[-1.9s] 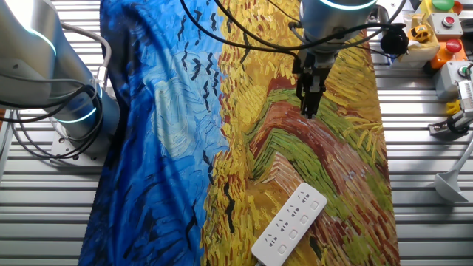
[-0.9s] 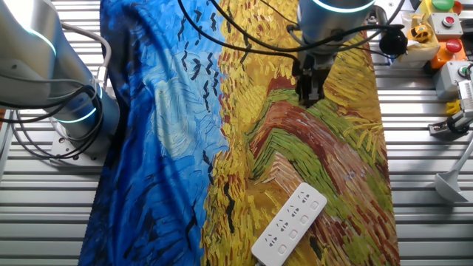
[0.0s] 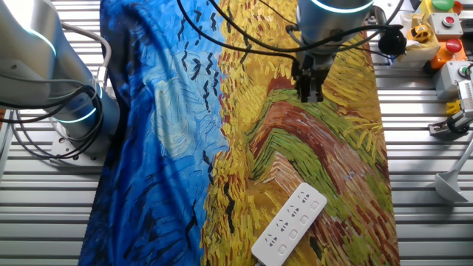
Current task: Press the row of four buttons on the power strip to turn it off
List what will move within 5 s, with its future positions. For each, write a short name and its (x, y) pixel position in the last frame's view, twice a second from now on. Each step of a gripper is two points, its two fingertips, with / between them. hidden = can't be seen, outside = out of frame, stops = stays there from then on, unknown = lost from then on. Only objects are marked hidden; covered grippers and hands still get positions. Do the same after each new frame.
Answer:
gripper: (302, 96)/(302, 96) (299, 98)/(299, 98) (296, 116)/(296, 116) (290, 147)/(290, 147) (286, 160)/(286, 160) (287, 160)/(287, 160) (285, 170)/(285, 170) (277, 203)/(285, 209) (269, 200)/(293, 216) (260, 198)/(295, 224) (253, 220)/(291, 247)

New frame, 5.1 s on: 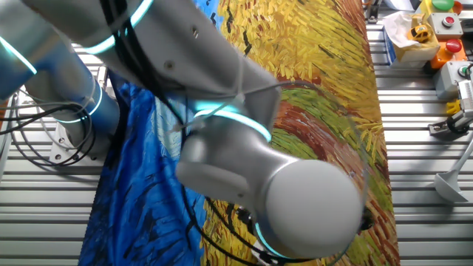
gripper: (250, 222)/(287, 249) (249, 224)/(285, 251) (246, 224)/(281, 251) (246, 224)/(282, 251) (247, 223)/(283, 250) (247, 223)/(282, 249) (248, 224)/(283, 249) (251, 214)/(288, 241) (261, 207)/(296, 234) stops

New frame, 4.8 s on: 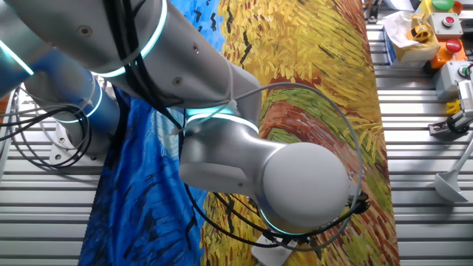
gripper: (261, 207)/(295, 234) (260, 207)/(295, 233) (263, 210)/(291, 231) (265, 208)/(293, 229) (269, 194)/(304, 220) (268, 192)/(303, 218) (269, 193)/(302, 217) (272, 195)/(299, 215) (275, 189)/(303, 209) (280, 180)/(307, 199) (279, 181)/(307, 200)

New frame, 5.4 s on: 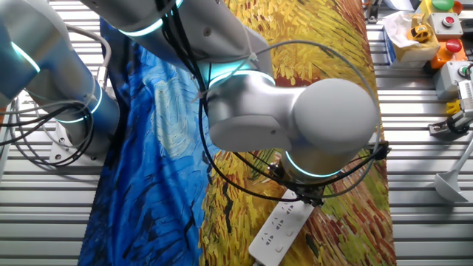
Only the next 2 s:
gripper: (281, 180)/(308, 200) (281, 181)/(308, 200) (283, 179)/(311, 198) (280, 186)/(309, 204) (286, 191)/(300, 199)

